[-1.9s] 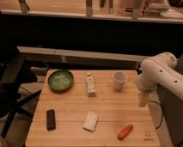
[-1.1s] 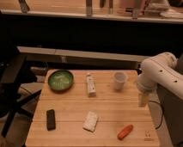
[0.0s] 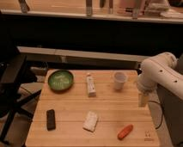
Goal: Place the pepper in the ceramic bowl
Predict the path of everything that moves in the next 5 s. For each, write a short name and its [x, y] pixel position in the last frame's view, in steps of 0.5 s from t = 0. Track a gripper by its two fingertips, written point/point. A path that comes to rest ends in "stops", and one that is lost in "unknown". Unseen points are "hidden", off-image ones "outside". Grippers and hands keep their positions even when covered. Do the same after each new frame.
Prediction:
robot's right gripper: [141, 105]/[136, 84] [140, 111]/[132, 90] [139, 116]/[129, 95] [138, 120]/[126, 99] [136, 122]/[123, 102] [135, 125]/[120, 106] [135, 128]/[120, 109] [134, 130]/[119, 111] [134, 132]/[118, 113] [133, 133]/[118, 115] [133, 134]/[118, 116]

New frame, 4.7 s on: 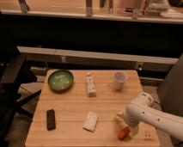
red pepper: [126, 132] [126, 132] [126, 132] [126, 132] [126, 132] [126, 132] [126, 132] [124, 131] [122, 128] [121, 125] [121, 120]
robot's right gripper: [133, 134]/[118, 116] [133, 134]/[118, 116] [133, 134]/[118, 117] [133, 134]/[118, 117] [133, 134]/[118, 117] [134, 134]/[118, 117] [133, 133]/[118, 118] [130, 131]/[120, 120] [125, 123]/[124, 122] [126, 120]/[125, 119] [126, 115]/[125, 114]

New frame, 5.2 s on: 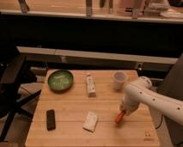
red pepper: [120, 117] [118, 112] [116, 107] [115, 103] [113, 99] [109, 95] [105, 92] [101, 90] [96, 89] [93, 88] [87, 85]
robot's right gripper: [125, 112]/[124, 111] [123, 107]/[122, 107] [121, 104]/[120, 103] [119, 98]/[118, 98] [116, 94]/[115, 93] [113, 91]/[112, 90] [109, 88]/[108, 87] [105, 86]/[104, 85] [99, 84]/[98, 84] [96, 83]/[95, 82] [90, 81]/[89, 80]

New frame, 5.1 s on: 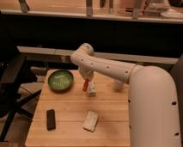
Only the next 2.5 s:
red pepper: [86, 85] [80, 83] [78, 82] [74, 81] [72, 79] [70, 78]
robot's right gripper: [89, 80]/[88, 80] [83, 79]/[82, 79] [81, 78]/[80, 77] [77, 76]/[77, 76] [76, 74]/[75, 74] [74, 73]/[73, 73]

